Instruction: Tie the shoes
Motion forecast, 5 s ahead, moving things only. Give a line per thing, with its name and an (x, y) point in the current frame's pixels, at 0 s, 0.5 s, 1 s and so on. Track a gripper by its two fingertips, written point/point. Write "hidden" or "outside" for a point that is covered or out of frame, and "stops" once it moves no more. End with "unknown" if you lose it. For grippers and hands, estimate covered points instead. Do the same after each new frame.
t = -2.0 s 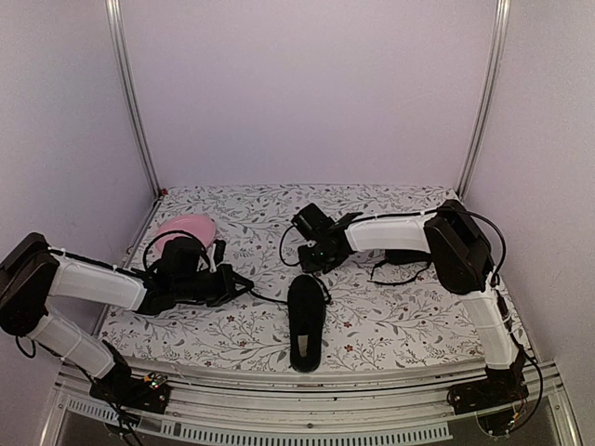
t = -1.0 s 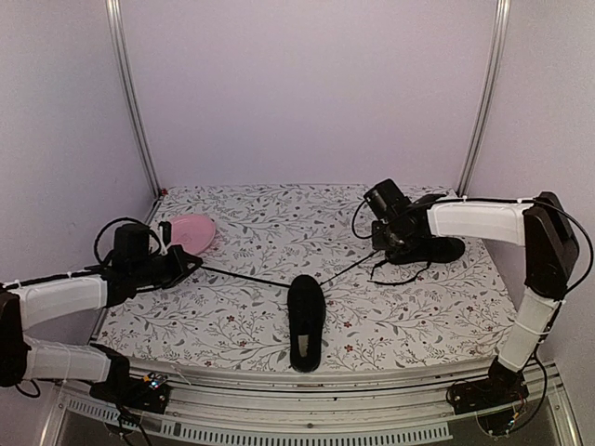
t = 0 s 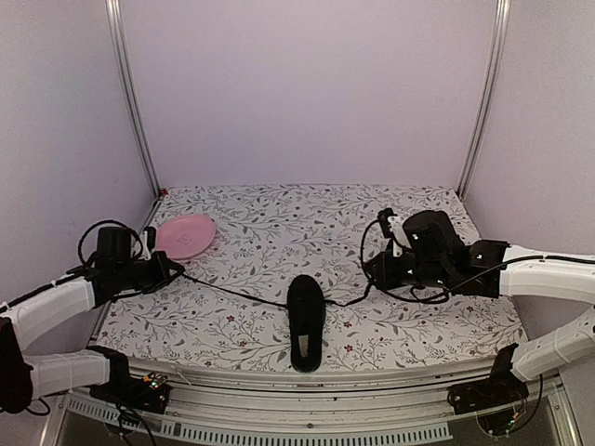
robot's left gripper: (184, 270)/(184, 270) (259, 222)/(259, 222) (282, 227)/(282, 227) (284, 227)/(284, 227) (263, 256)/(277, 261) (284, 315)/(294, 322) (294, 308)/(300, 313) (296, 314)/(296, 314) (278, 322)/(278, 322) (275, 335)/(275, 335) (274, 328)/(274, 328)
robot's right gripper: (365, 268)/(365, 268) (226, 336)/(244, 312) (283, 250)/(300, 240) (271, 242)/(274, 240) (326, 233)/(326, 233) (369, 236)/(369, 236) (369, 238)/(370, 238) (375, 236)/(375, 236) (412, 259)/(413, 259) (430, 304)/(430, 304) (452, 287)/(452, 287)

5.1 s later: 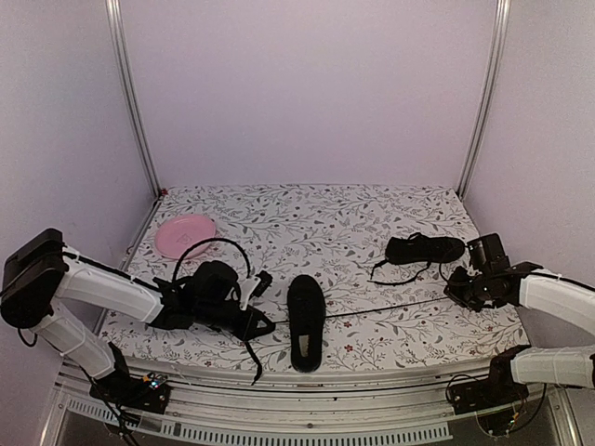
robot's left gripper: (273, 328)/(273, 328) (276, 321)/(276, 321) (286, 304)/(286, 304) (287, 304)/(287, 305) (301, 299)/(301, 299) (300, 304)/(300, 304) (300, 302)/(300, 302) (275, 287)/(286, 290) (271, 309)/(276, 313) (273, 304)/(279, 310) (276, 305)/(276, 305)
robot's right gripper: (449, 292)/(450, 292) (441, 279)/(441, 280) (307, 217)/(307, 217) (277, 241)/(301, 245) (291, 303)/(314, 292) (289, 314)/(304, 305) (297, 308)/(297, 307) stops

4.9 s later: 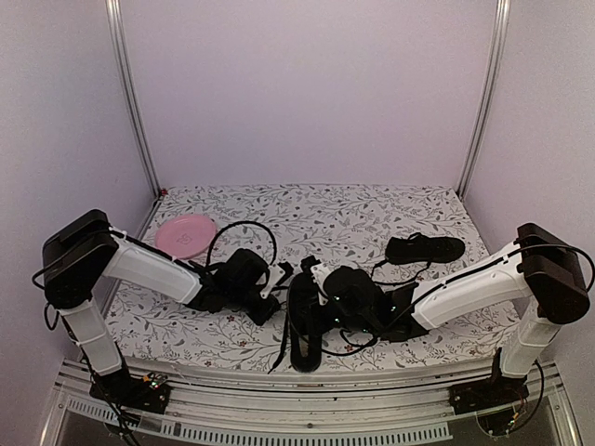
robot's left gripper: (275, 305)/(279, 308) (272, 298)/(272, 298) (294, 324)/(294, 324) (328, 346)/(328, 346) (305, 337)/(317, 338) (266, 296)/(282, 295) (287, 293)/(303, 292) (299, 296)/(303, 295) (299, 303)/(299, 303) stops
robot's right gripper: (297, 307)/(298, 307) (298, 304)/(299, 304) (299, 300)/(299, 300) (299, 303)/(300, 303) (298, 301)/(298, 300) (297, 305)/(297, 304) (294, 307)/(294, 307) (292, 308)/(293, 308) (289, 329)/(307, 318) (293, 341)/(308, 332) (301, 329)/(301, 328)

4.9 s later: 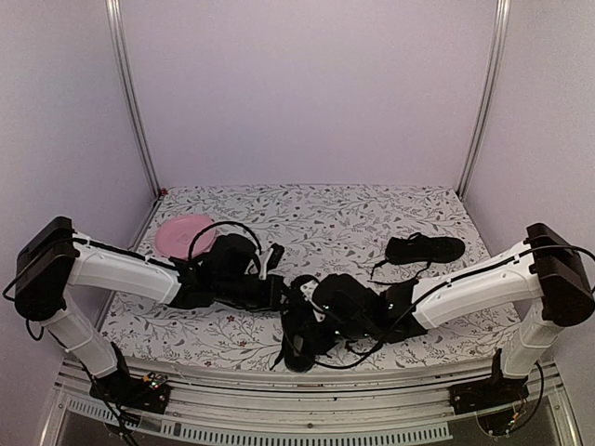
robot's left gripper: (299, 302)/(299, 302) (294, 299)/(294, 299) (284, 318)/(284, 318) (287, 318)/(287, 318) (291, 333)/(291, 333) (276, 320)/(288, 323) (278, 312)/(291, 314) (281, 314)/(291, 313) (286, 315)/(295, 314) (292, 317)/(298, 316) (298, 317)/(298, 317)
robot's right gripper: (300, 333)/(301, 332) (317, 312)/(317, 312) (347, 338)/(348, 338) (353, 342)/(353, 342) (338, 336)/(338, 336) (325, 331)/(325, 331) (332, 343)/(349, 336) (318, 338)/(329, 330) (319, 335)/(319, 335) (318, 325)/(318, 325) (317, 322)/(318, 322)

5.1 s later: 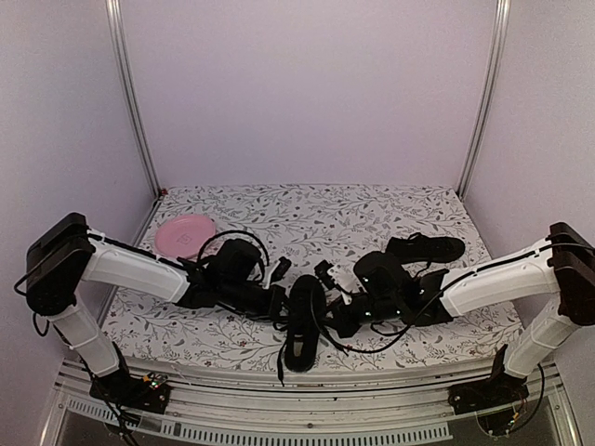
robot's left gripper: (299, 315)/(299, 315) (295, 310)/(295, 310) (295, 310)/(295, 310) (296, 312)/(296, 312) (279, 306)/(287, 304) (281, 318)/(287, 316) (287, 314)/(293, 312) (293, 315)/(295, 314) stops
robot's right gripper: (316, 319)/(317, 319) (307, 309)/(307, 308) (301, 315)/(301, 315) (295, 315)/(295, 315) (294, 315)/(295, 315) (295, 315)/(295, 315) (295, 315)/(295, 315) (296, 316)/(296, 316) (296, 316)/(296, 315) (296, 316)/(296, 316) (303, 313)/(311, 308)

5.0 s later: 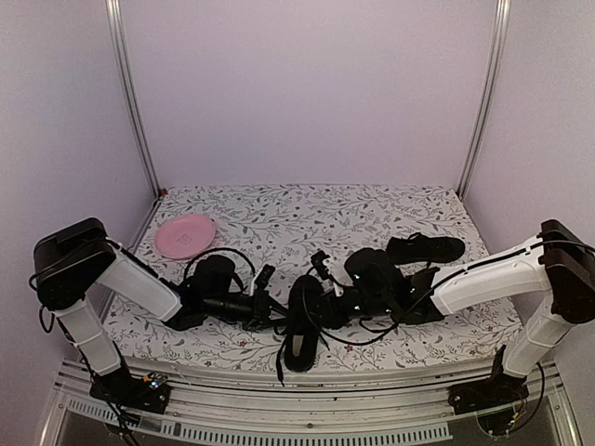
robot's left gripper: (293, 317)/(293, 317) (293, 317)/(293, 317) (292, 320)/(292, 320) (290, 319)/(290, 319) (290, 318)/(290, 318) (290, 317)/(290, 317) (290, 316)/(290, 316) (289, 317)/(290, 317) (289, 317)/(289, 317) (288, 316)/(290, 314) (281, 318)/(286, 315)
robot's right gripper: (303, 312)/(312, 307) (277, 322)/(293, 306) (269, 339)/(283, 318) (276, 324)/(276, 324) (287, 313)/(287, 313) (269, 333)/(283, 316) (270, 337)/(284, 318) (285, 324)/(286, 323) (296, 315)/(297, 314) (299, 318)/(300, 318) (297, 311)/(306, 308)

